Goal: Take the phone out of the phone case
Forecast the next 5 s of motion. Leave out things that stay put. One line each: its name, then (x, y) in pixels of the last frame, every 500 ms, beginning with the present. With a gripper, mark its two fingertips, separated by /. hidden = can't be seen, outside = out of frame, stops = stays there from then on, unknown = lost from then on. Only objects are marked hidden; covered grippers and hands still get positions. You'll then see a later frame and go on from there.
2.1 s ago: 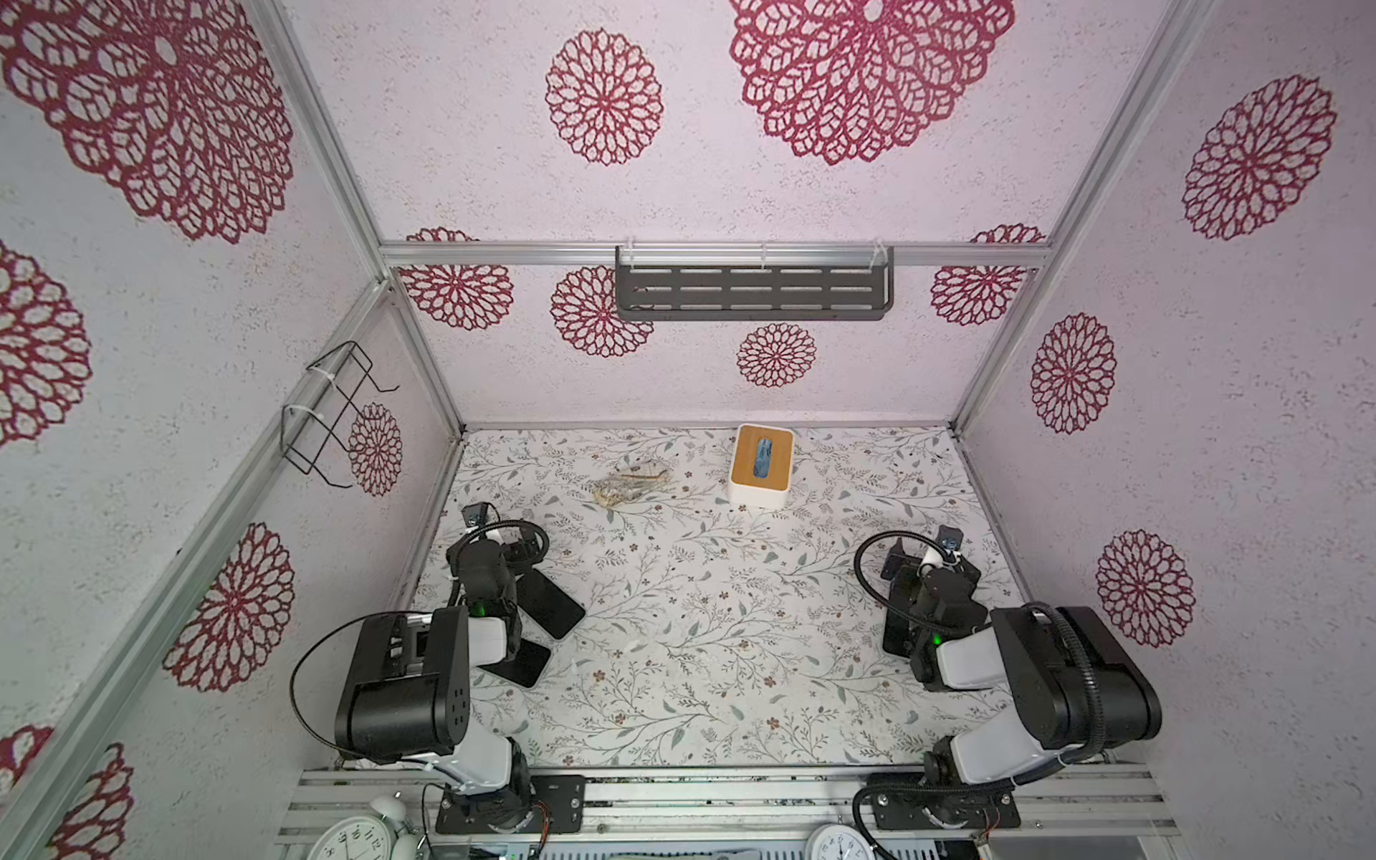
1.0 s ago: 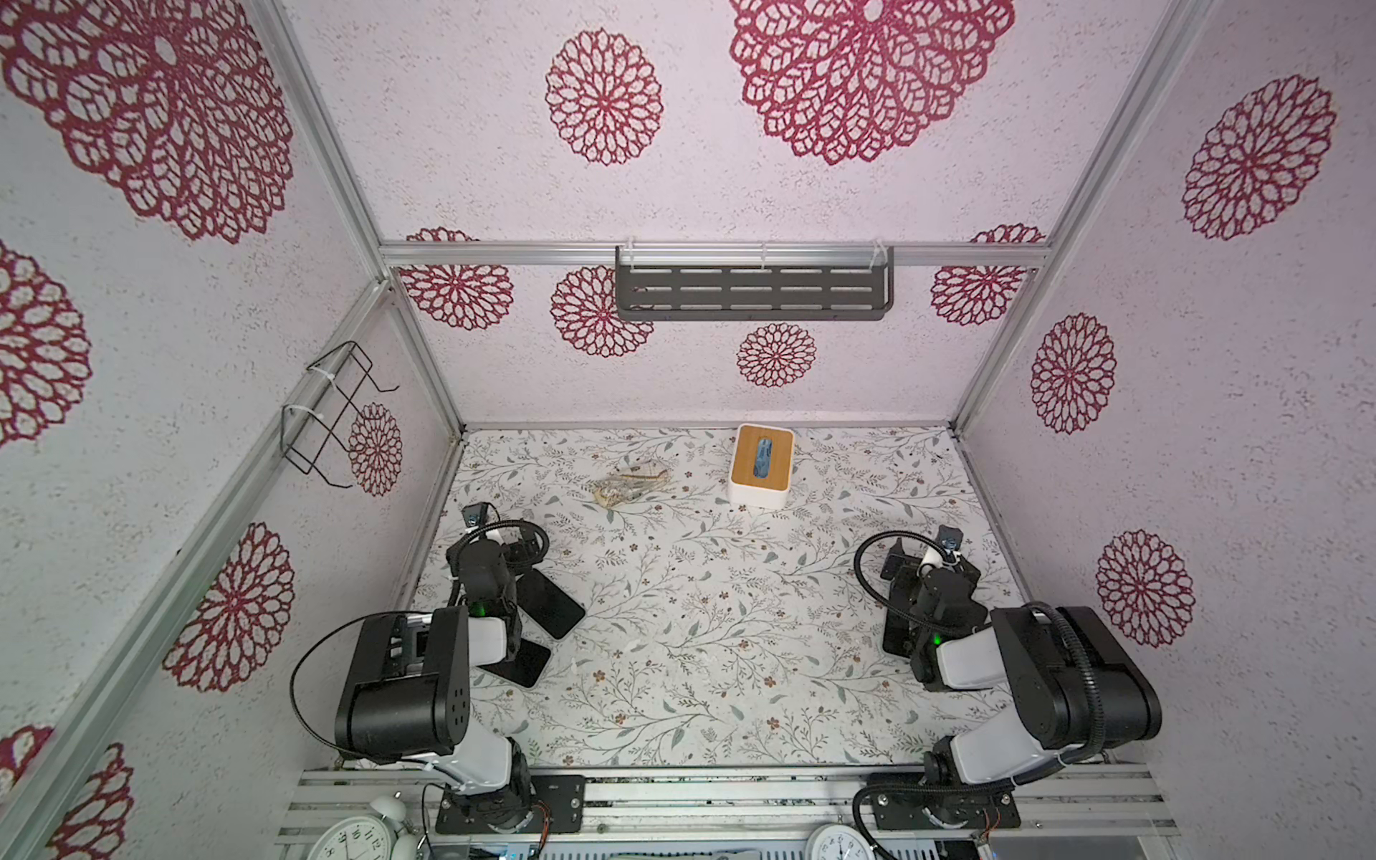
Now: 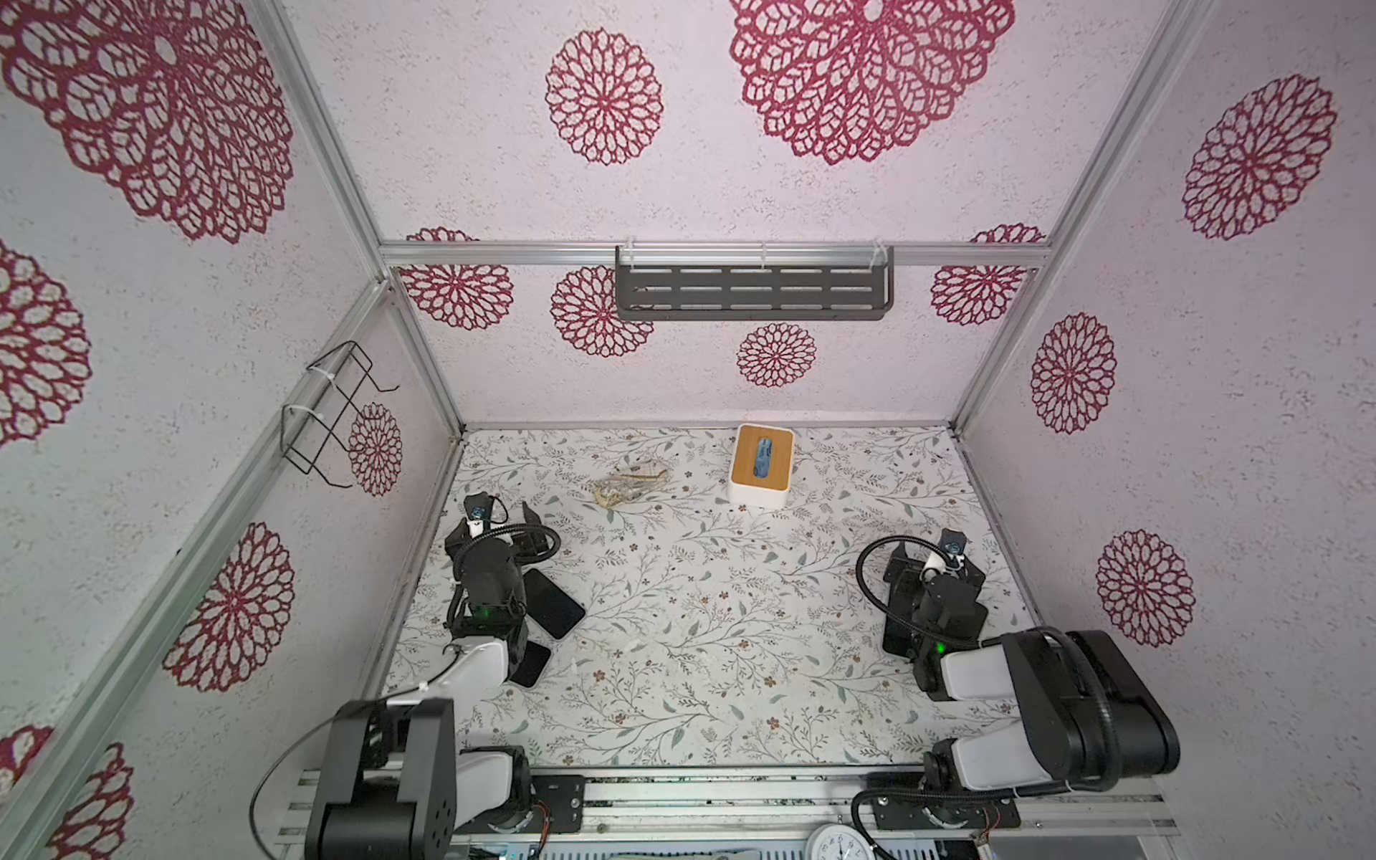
black phone in pale case: (907, 621) (907, 621) (907, 621) (907, 621) (907, 621) (907, 621) (907, 621) (907, 621) (907, 621) (884, 617) (846, 614)
robot's left gripper: (467, 523)/(523, 507) (499, 526)/(555, 508) (583, 547)/(636, 540) (596, 555)/(648, 552) (593, 575)/(645, 571) (584, 584)/(637, 577) (578, 595)/(631, 588) (574, 592)/(627, 585) (573, 591)/(626, 584) (571, 592)/(624, 584) (587, 597)/(638, 589)
robot's right gripper: (902, 543)/(959, 556) (894, 530)/(951, 541) (853, 530)/(904, 538) (868, 562)/(924, 576) (885, 582)/(943, 602) (886, 613)/(943, 639) (883, 624)/(940, 648) (881, 630)/(937, 652) (881, 630)/(926, 646) (869, 630)/(912, 642) (830, 630)/(872, 637)

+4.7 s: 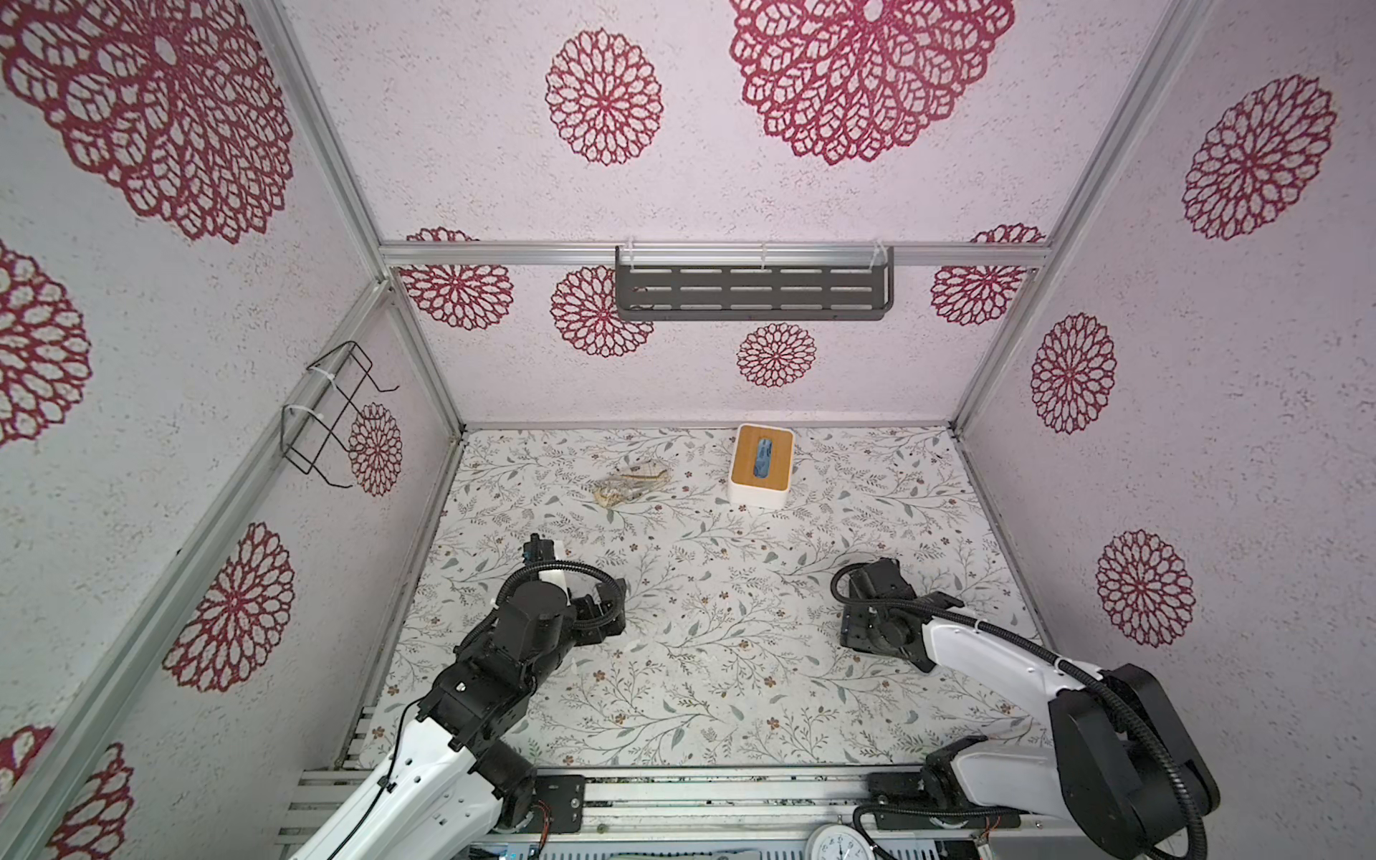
black phone in pale case: (871, 615) (829, 613) (788, 612) (747, 610) (733, 610) (727, 609) (720, 596) (677, 552) (662, 526) (675, 525) (673, 525)
robot's left gripper: (573, 594)/(625, 585) (594, 595)/(644, 588) (633, 595)/(674, 583) (670, 597)/(701, 579) (703, 610)/(723, 595) (716, 602)/(724, 596) (719, 596)/(721, 594) (653, 534)/(655, 532) (646, 520)/(645, 518) (661, 523)/(660, 521) (657, 525)/(655, 523)
robot's right gripper: (849, 630)/(891, 639) (828, 630)/(870, 636) (787, 632)/(826, 630) (737, 638)/(772, 628) (723, 643)/(756, 630) (720, 640)/(752, 626) (722, 639)/(754, 624) (750, 594)/(782, 580) (712, 582)/(722, 569) (714, 559)/(714, 549) (713, 558)/(713, 553)

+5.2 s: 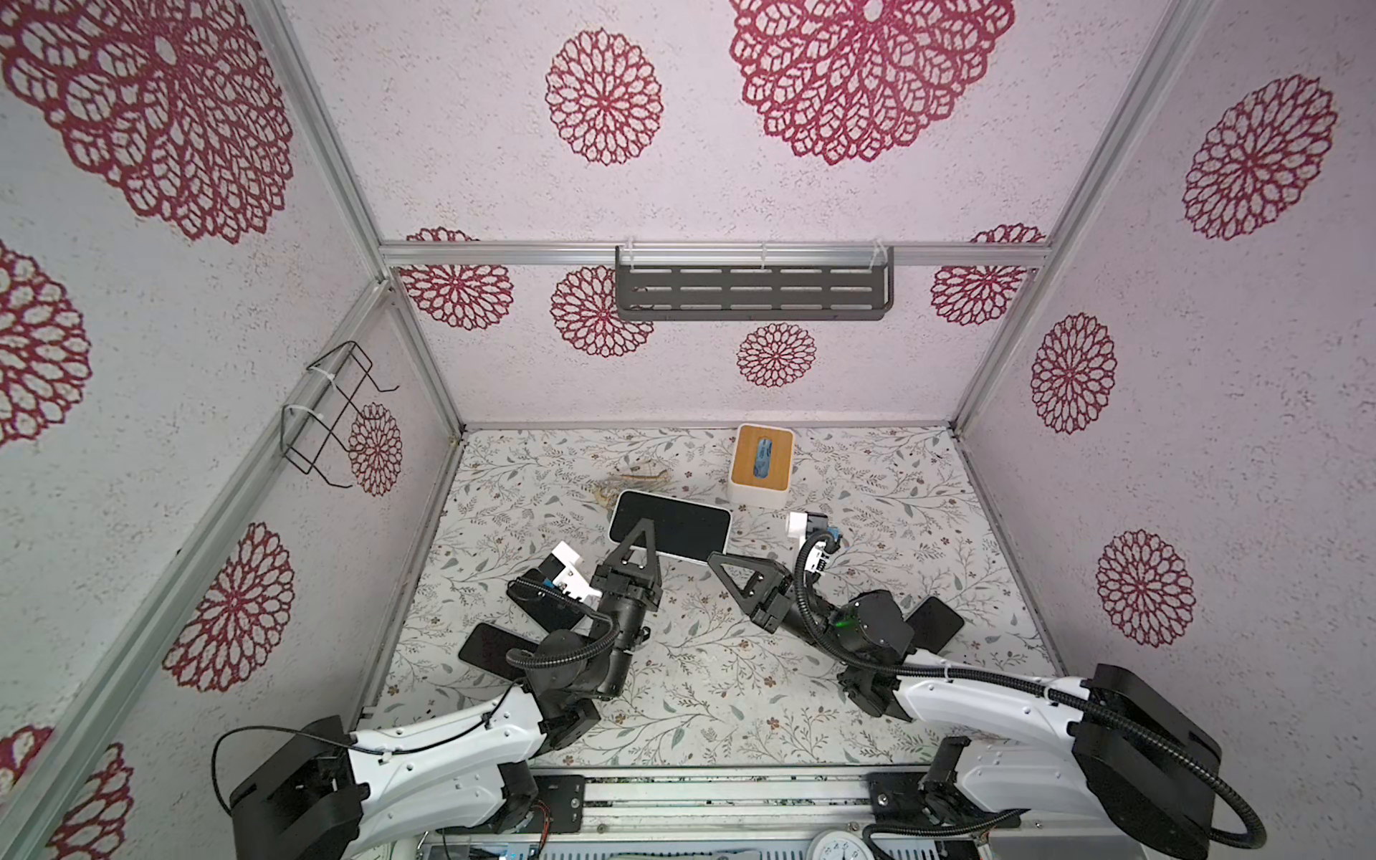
black phone in pale case: (671, 525) (675, 529) (677, 517) (685, 521) (681, 514) (680, 513) (680, 510) (681, 501) (681, 492) (707, 534) (733, 576)
robot's left gripper: (653, 525)/(652, 523) (654, 525)/(653, 522) (658, 512)/(657, 509) (664, 515)/(664, 511) (665, 509)/(665, 505) (665, 509)/(665, 506) (664, 508)/(663, 504) (664, 503)/(664, 499) (663, 496)/(664, 492) (719, 506)/(723, 508) (738, 560)/(740, 564)
robot's right gripper: (712, 557)/(712, 556) (713, 567)/(713, 565) (713, 556)/(716, 550) (728, 553)/(741, 537) (718, 572)/(736, 545) (716, 557)/(721, 543) (713, 557)/(714, 554) (714, 547)/(715, 545) (761, 568)/(784, 544) (771, 610)/(794, 566) (755, 627)/(764, 584)

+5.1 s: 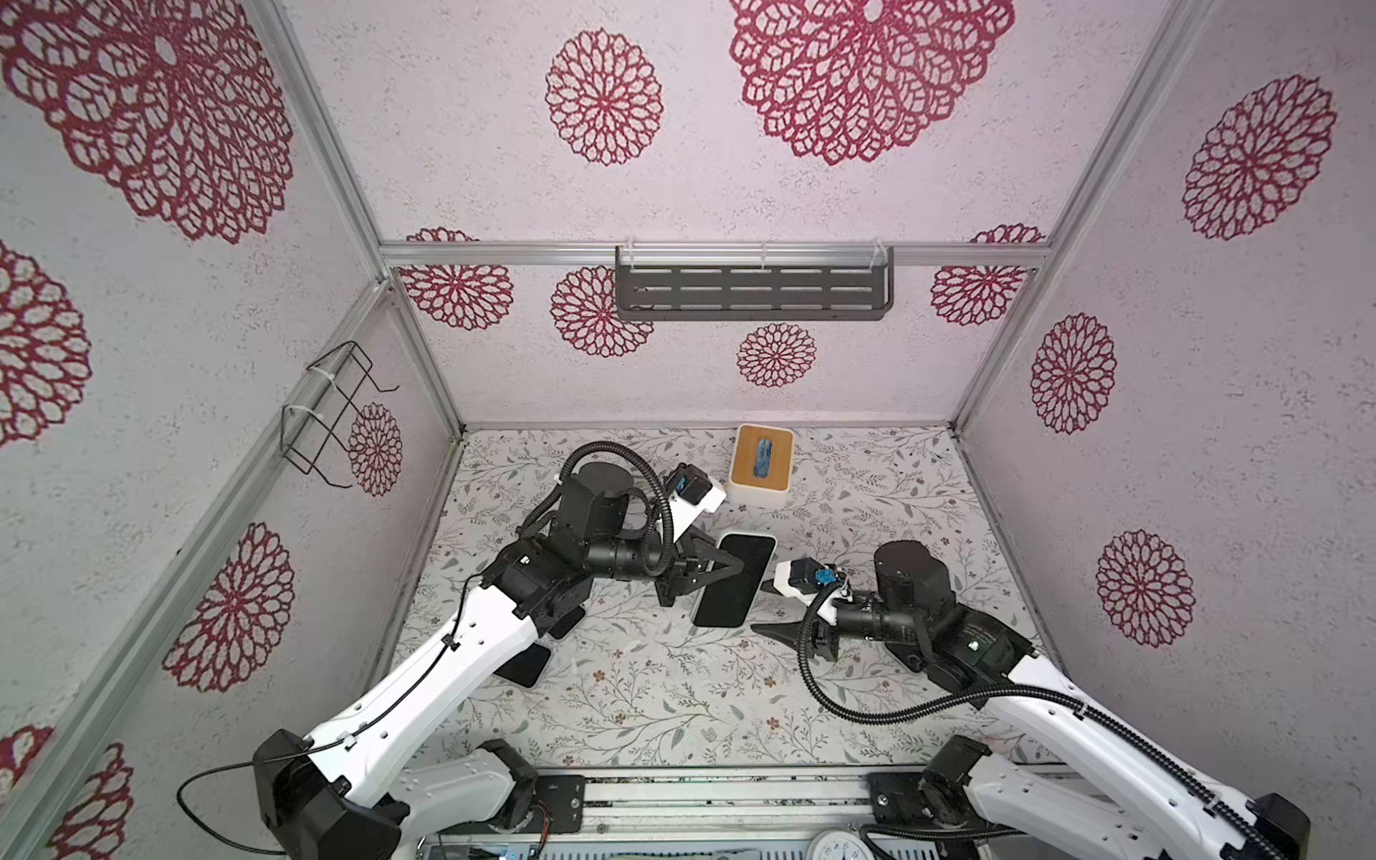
black phone in pale case: (735, 580) (740, 576) (742, 576) (743, 574) (745, 567) (748, 559) (734, 563) (732, 564) (736, 564) (743, 560) (746, 521)
robot's left gripper: (739, 562)/(741, 567) (743, 557)/(745, 563) (744, 560)/(746, 566) (745, 559)/(747, 565) (758, 531)/(759, 535) (749, 533)/(750, 537) (731, 549)/(733, 556) (730, 548)/(731, 555) (731, 553)/(732, 560) (742, 538)/(743, 544) (741, 483)/(743, 486)
robot's right gripper: (753, 629)/(759, 589) (749, 632)/(751, 606) (748, 626)/(749, 610) (747, 622)/(748, 612) (746, 592)/(746, 590) (759, 607)/(771, 564) (748, 618)/(751, 579) (742, 617)/(744, 592) (742, 608)/(743, 600) (748, 610)/(749, 601) (743, 568)/(746, 560)

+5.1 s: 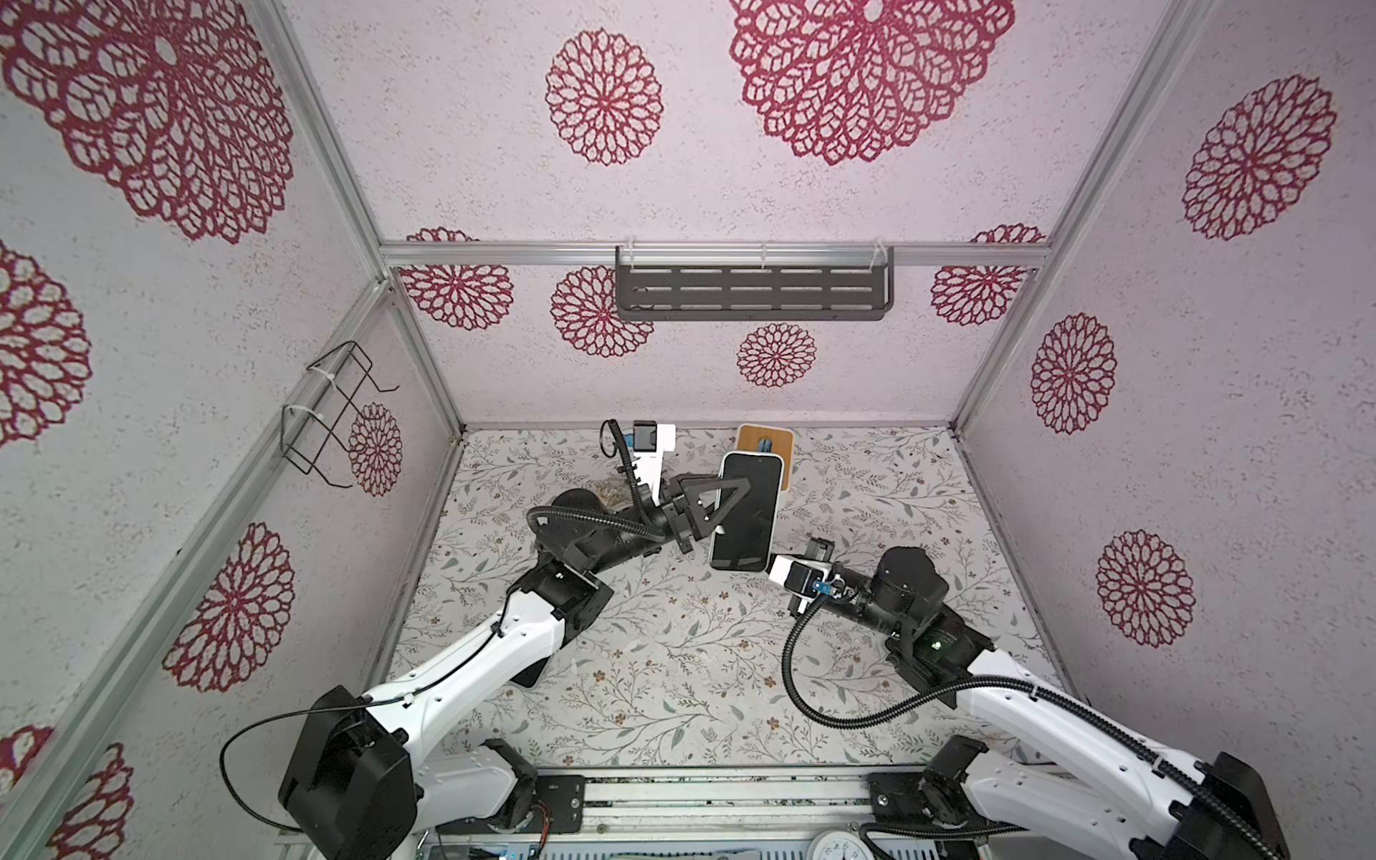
robot's right gripper: (744, 555)/(745, 553) (764, 584)/(783, 548) (749, 580)/(756, 553) (743, 591)/(747, 568) (743, 597)/(746, 573) (744, 589)/(746, 577) (739, 588)/(740, 581) (735, 578)/(737, 571) (756, 548)/(757, 546) (781, 592)/(799, 561) (751, 574)/(760, 552)

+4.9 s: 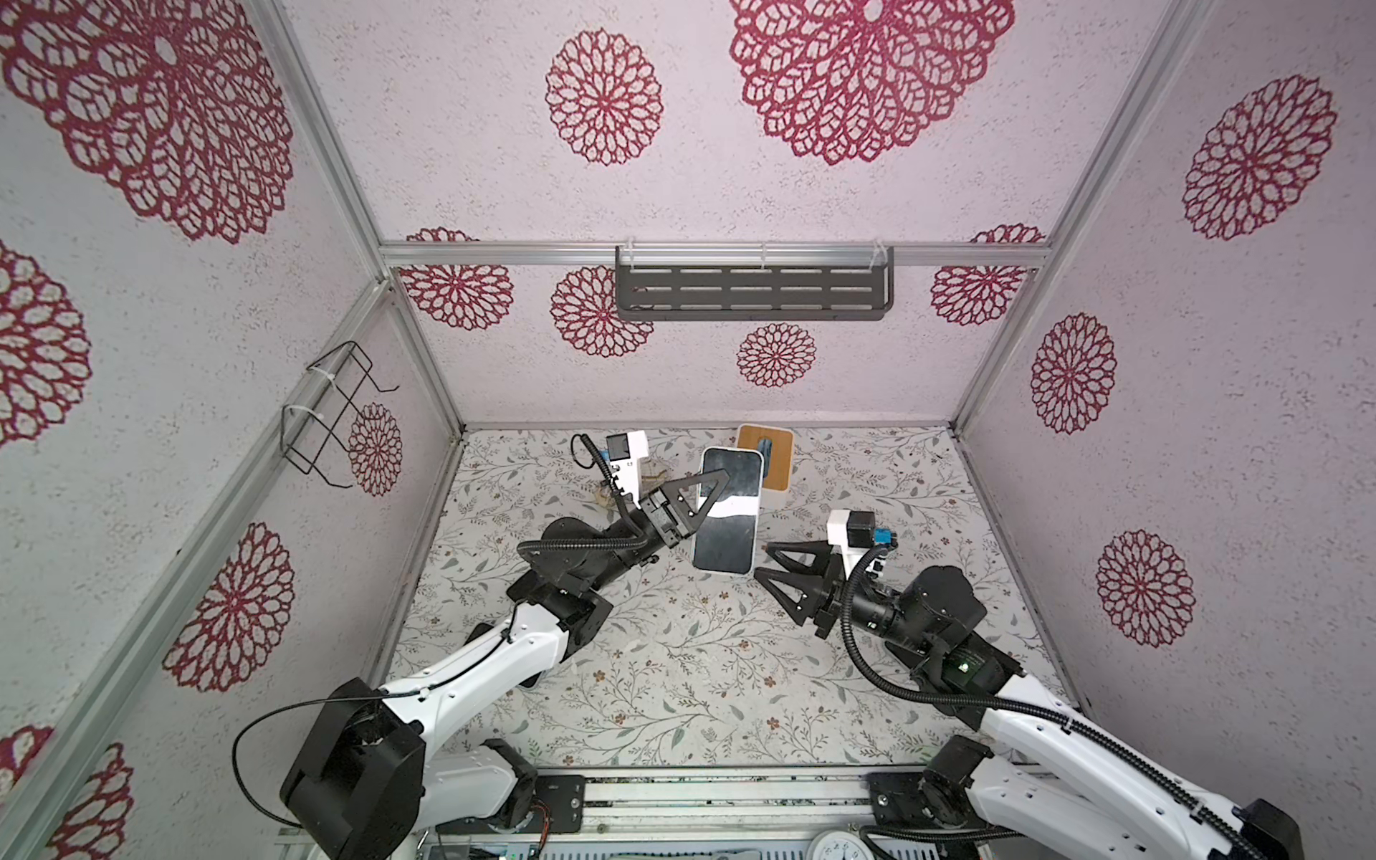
robot's left gripper: (725, 474)/(725, 474) (723, 473)/(723, 473) (724, 474)/(725, 474) (725, 471)/(725, 472) (730, 467)/(730, 466) (759, 484)/(760, 483) (731, 469)/(731, 468) (733, 471)/(733, 470) (735, 471)/(735, 470) (736, 470)/(736, 470) (751, 467)/(751, 466)
robot's right gripper: (756, 573)/(766, 548) (744, 580)/(749, 562) (741, 578)/(744, 566) (741, 574)/(741, 569) (741, 566)/(742, 560) (734, 546)/(735, 544) (770, 585)/(787, 538) (746, 581)/(749, 557) (746, 574)/(748, 561) (746, 572)/(747, 566) (754, 561)/(757, 553)

